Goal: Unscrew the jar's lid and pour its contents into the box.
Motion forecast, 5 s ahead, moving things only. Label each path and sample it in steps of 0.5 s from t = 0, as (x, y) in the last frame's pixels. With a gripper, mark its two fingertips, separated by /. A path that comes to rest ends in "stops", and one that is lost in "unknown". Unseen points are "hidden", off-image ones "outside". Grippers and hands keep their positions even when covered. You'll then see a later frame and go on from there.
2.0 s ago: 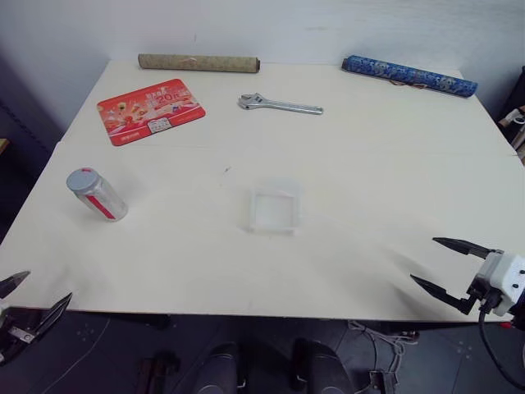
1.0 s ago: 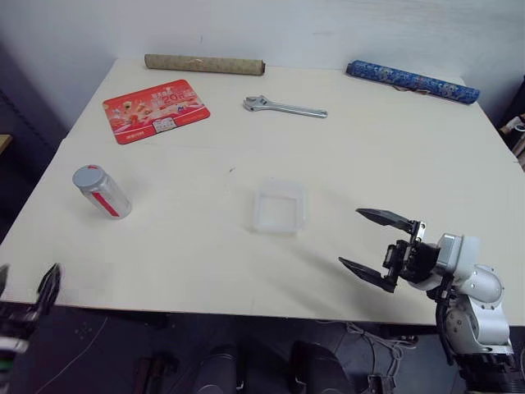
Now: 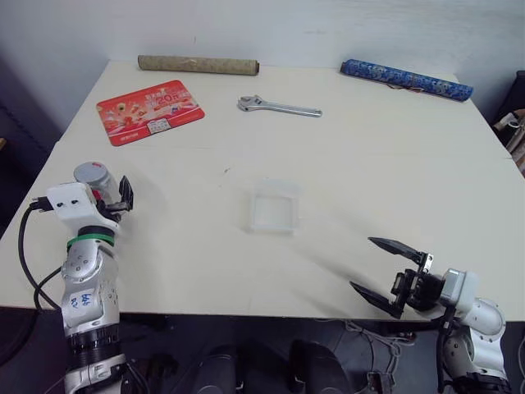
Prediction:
silver jar with red stripe: (104, 191) (106, 194) (186, 194) (241, 207) (254, 211) (258, 217) (266, 231) (261, 202) (265, 205) stops
gray lid with red mark: (91, 173) (92, 176) (177, 171) (237, 182) (251, 186) (256, 194) (265, 211) (259, 179) (265, 182) (264, 185) (262, 187)
left gripper: (80, 178)/(125, 175) (84, 179)/(119, 177) (184, 171)/(207, 190) (246, 178)/(260, 213) (258, 181)/(272, 218) (264, 189)/(277, 225) (279, 207)/(285, 246) (267, 176)/(277, 211) (272, 179)/(281, 213) stops
right gripper: (349, 282)/(367, 238) (347, 270)/(370, 229) (303, 211)/(322, 164) (241, 198)/(256, 150) (233, 201)/(244, 161) (240, 209)/(245, 175) (260, 233)/(251, 189) (250, 197)/(259, 148) (239, 196)/(250, 151) (257, 203)/(266, 158) (282, 206)/(288, 163)

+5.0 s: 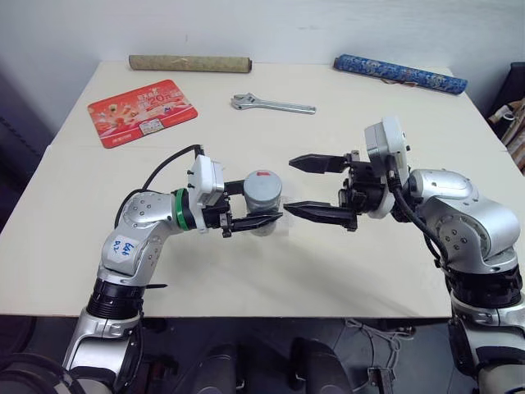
silver jar with red stripe: (262, 208) (262, 208) (262, 207) (261, 208) (261, 209) (261, 209) (262, 209) (245, 198) (226, 170) (233, 153) (254, 141)
gray lid with red mark: (262, 187) (262, 185) (262, 184) (260, 186) (261, 187) (261, 188) (262, 187) (345, 172) (394, 209) (407, 222) (412, 224)
left gripper: (272, 182)/(284, 214) (272, 182)/(281, 214) (271, 181)/(281, 213) (270, 182)/(281, 213) (271, 182)/(282, 214) (271, 183)/(282, 214) (271, 183)/(282, 214) (253, 174)/(265, 204) (234, 148)/(248, 174) (243, 136)/(256, 156) (266, 132)/(279, 143)
right gripper: (282, 206)/(288, 163) (241, 199)/(252, 154) (237, 198)/(249, 155) (262, 203)/(269, 163) (272, 204)/(276, 163) (257, 201)/(260, 161) (244, 202)/(248, 170) (326, 177)/(339, 156) (378, 208)/(402, 192) (383, 220)/(409, 199) (368, 229)/(391, 199)

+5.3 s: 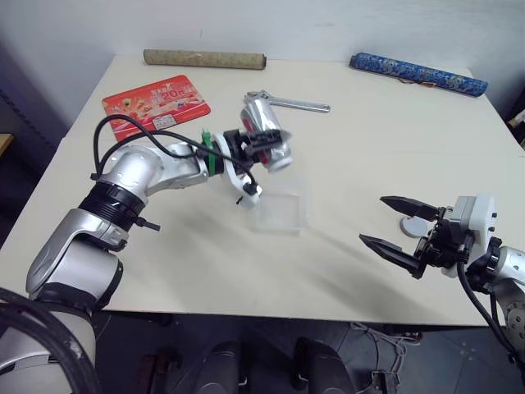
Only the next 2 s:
silver jar with red stripe: (267, 135) (248, 140) (221, 133) (149, 167) (107, 201)
gray lid with red mark: (414, 226) (411, 224) (407, 221) (404, 221) (403, 222)
left gripper: (281, 129)/(292, 135) (254, 131)/(271, 144) (219, 117)/(242, 137) (135, 151)/(168, 159) (88, 189)/(122, 186)
right gripper: (358, 235)/(380, 199) (356, 234)/(377, 197) (352, 233)/(372, 196) (337, 238)/(356, 195) (327, 246)/(343, 201)

